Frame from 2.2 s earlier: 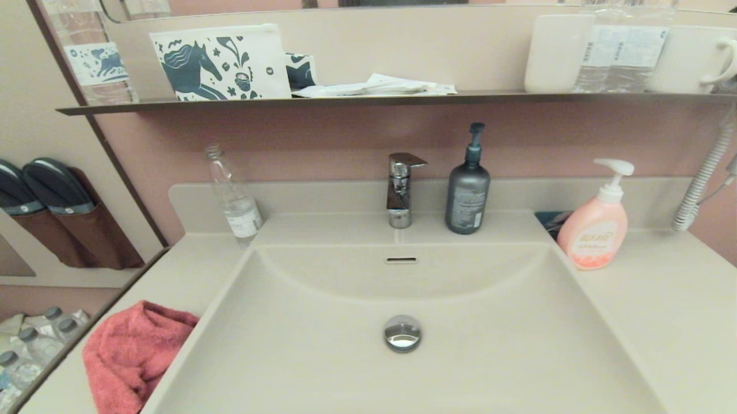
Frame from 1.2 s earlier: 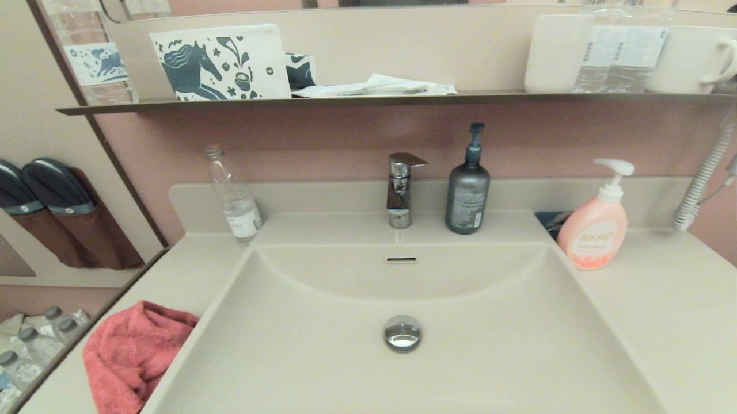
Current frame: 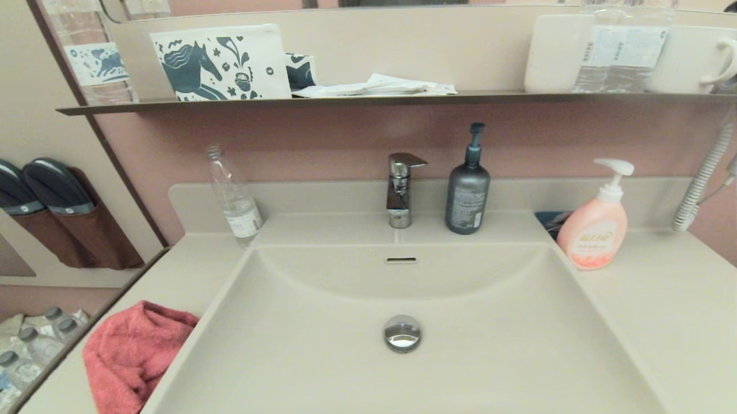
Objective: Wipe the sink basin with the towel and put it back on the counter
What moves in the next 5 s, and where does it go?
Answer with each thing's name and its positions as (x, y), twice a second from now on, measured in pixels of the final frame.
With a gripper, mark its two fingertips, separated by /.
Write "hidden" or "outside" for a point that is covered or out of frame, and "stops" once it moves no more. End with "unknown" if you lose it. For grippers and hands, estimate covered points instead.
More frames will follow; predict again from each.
robot's right gripper: outside outside (688, 276)/(689, 275) (551, 235)/(552, 235) (462, 183)/(462, 182) (413, 179)/(414, 179) (402, 171)/(403, 171) (404, 157)/(405, 157) (408, 129)/(410, 129) (413, 123)/(413, 123) (414, 118)/(416, 118)

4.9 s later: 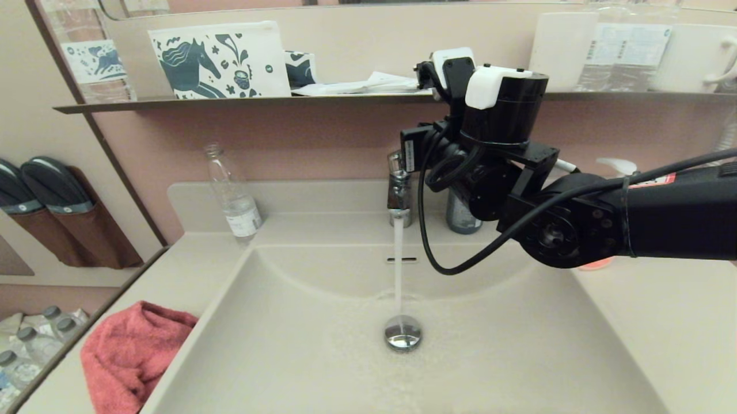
robot's right gripper: (414, 119)/(415, 119) (412, 118)/(413, 118) (410, 124)/(411, 124) (406, 137)/(407, 137) (409, 148)/(410, 148) (422, 163)/(423, 163) (436, 162)/(437, 162) (527, 186)/(528, 186) outside outside outside

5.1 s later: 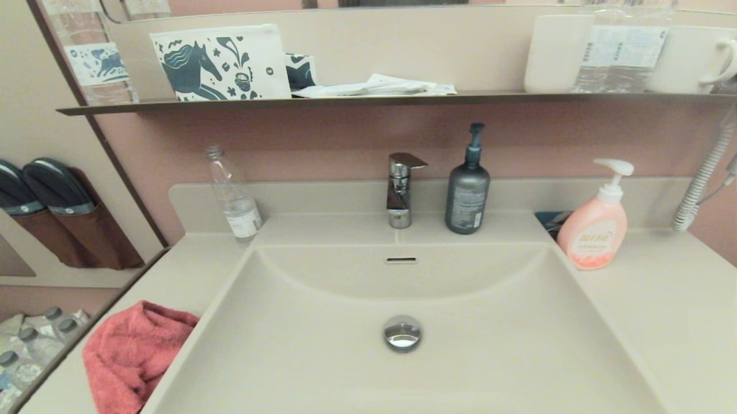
robot's left gripper: outside outside outside outside outside outside outside outside (3, 376)/(5, 376) (81, 389)/(83, 390) (73, 349)/(106, 356)

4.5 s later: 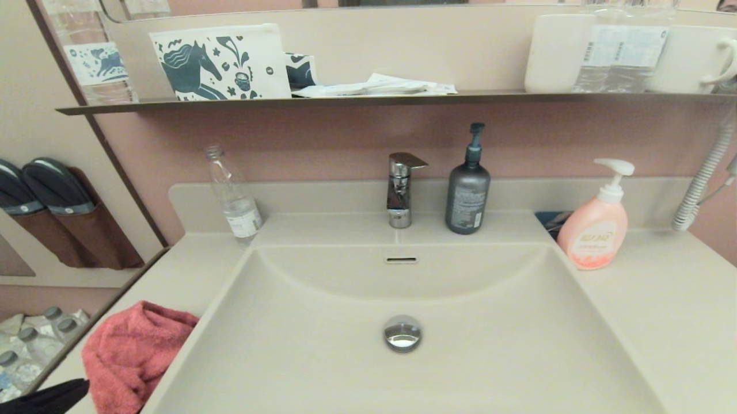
red towel: (136, 354) (136, 354) (136, 354) (136, 354) (136, 354) (137, 353) (134, 350) (114, 339) (92, 325) (128, 325) (201, 335)
robot's left gripper: (83, 389)/(85, 389) (72, 347)/(108, 355) (63, 335)/(127, 352) (82, 342)/(146, 355) (103, 344)/(160, 354) (116, 346)/(156, 352) (131, 338)/(134, 338) (110, 321)/(113, 321) (79, 285)/(83, 284) (102, 276)/(106, 275) (192, 292)/(196, 291)

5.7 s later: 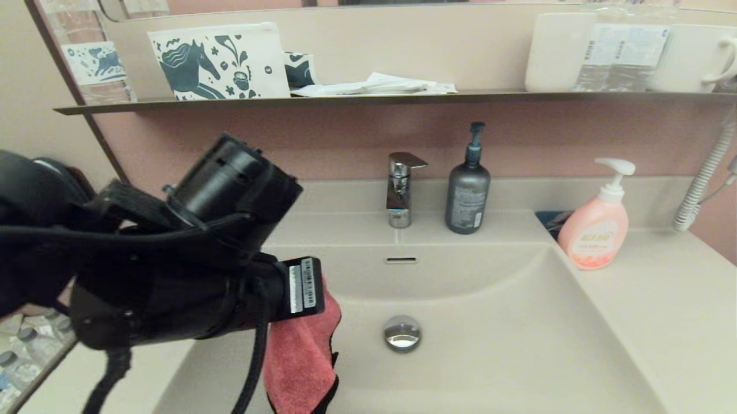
red towel: (299, 350) (352, 358) (405, 367) hidden hidden hidden hidden hidden hidden (396, 392) (351, 371)
robot's left gripper: (305, 295)/(309, 294) (369, 304)/(373, 304) (411, 326)/(415, 325) (433, 350)/(436, 350) (474, 359)/(478, 359) (502, 382)/(506, 382) (527, 392)/(531, 393) (501, 395)/(505, 396) (452, 388)/(455, 389) (398, 399)/(401, 400) (351, 377)/(354, 378)

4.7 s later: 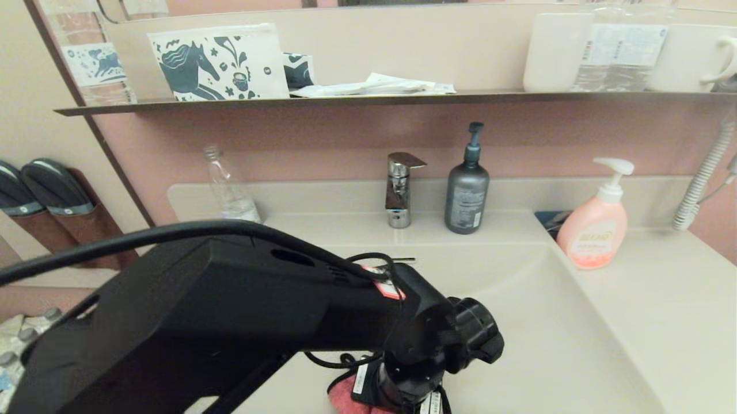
red towel: (382, 391) (345, 357) (336, 327) (348, 320) (369, 323) (398, 334) (428, 367) (414, 374) (384, 369) (354, 364) (356, 339)
robot's left gripper: (384, 396)/(387, 397) (339, 360)/(342, 361) (338, 329)/(341, 330) (354, 321)/(357, 322) (390, 323)/(393, 324) (419, 314)/(422, 315) (442, 330)/(446, 330) (411, 386)/(414, 387) (366, 405)/(369, 407) (329, 361)/(332, 362) (343, 317)/(346, 318)

